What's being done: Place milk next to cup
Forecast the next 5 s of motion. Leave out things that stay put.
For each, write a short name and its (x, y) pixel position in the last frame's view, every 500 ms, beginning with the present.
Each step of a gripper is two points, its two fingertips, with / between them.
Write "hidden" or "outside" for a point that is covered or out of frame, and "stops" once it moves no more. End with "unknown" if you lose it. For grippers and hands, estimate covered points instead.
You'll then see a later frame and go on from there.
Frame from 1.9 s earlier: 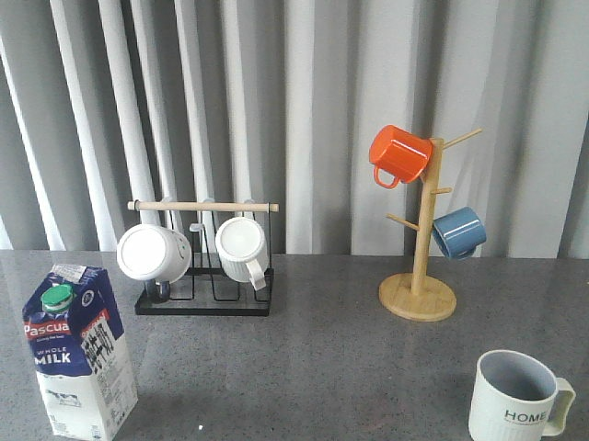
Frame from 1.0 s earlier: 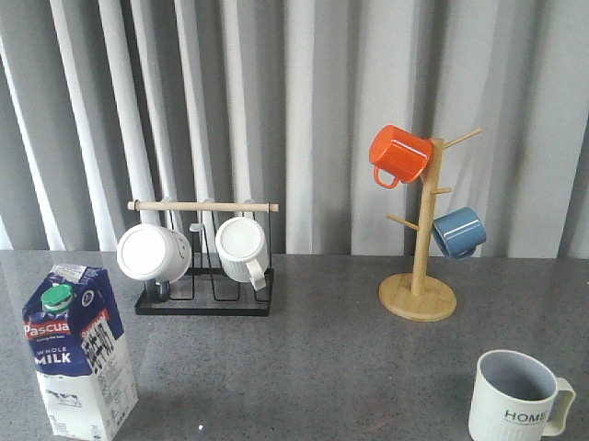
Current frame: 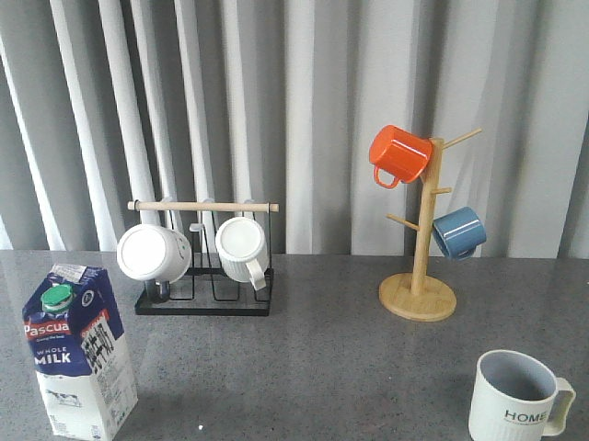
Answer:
white HOME mug: (518, 397) (518, 397) (518, 397) (518, 397) (518, 397) (518, 397) (518, 397) (518, 397) (516, 393) (504, 390) (455, 394)
robot's right gripper: outside outside outside outside outside outside outside (578, 431)/outside (550, 430)/(587, 422) (563, 388)/(565, 387) (425, 358)/(427, 357)

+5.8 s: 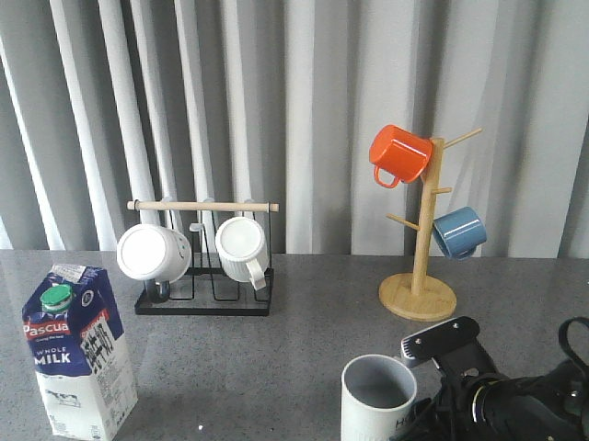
blue and white milk carton: (81, 354) (81, 354) (81, 354) (81, 354) (81, 354) (81, 354) (81, 354) (102, 345) (182, 314) (244, 321) (267, 359)
robot's left gripper: outside outside outside outside (11, 238)/(63, 250) (8, 257)/(61, 266) (36, 292)/(85, 300) (59, 319)/(101, 326) (123, 292)/(148, 294) (227, 289)/(250, 294) (251, 333)/(274, 337)
robot's right gripper: (414, 426)/(438, 414) (482, 366)/(522, 352) outside outside outside outside stops

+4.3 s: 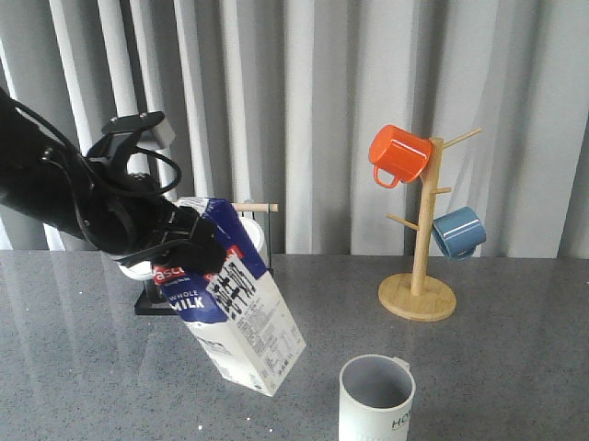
blue and white milk carton: (229, 296) (265, 358) (271, 361) stops
robot's left gripper: (199, 263)/(223, 266) (246, 326)/(269, 331) (253, 333)/(276, 338) (245, 343)/(280, 350) (241, 339)/(281, 346) (234, 281)/(276, 287) (173, 199)/(197, 203) (46, 199)/(46, 199) outside outside outside

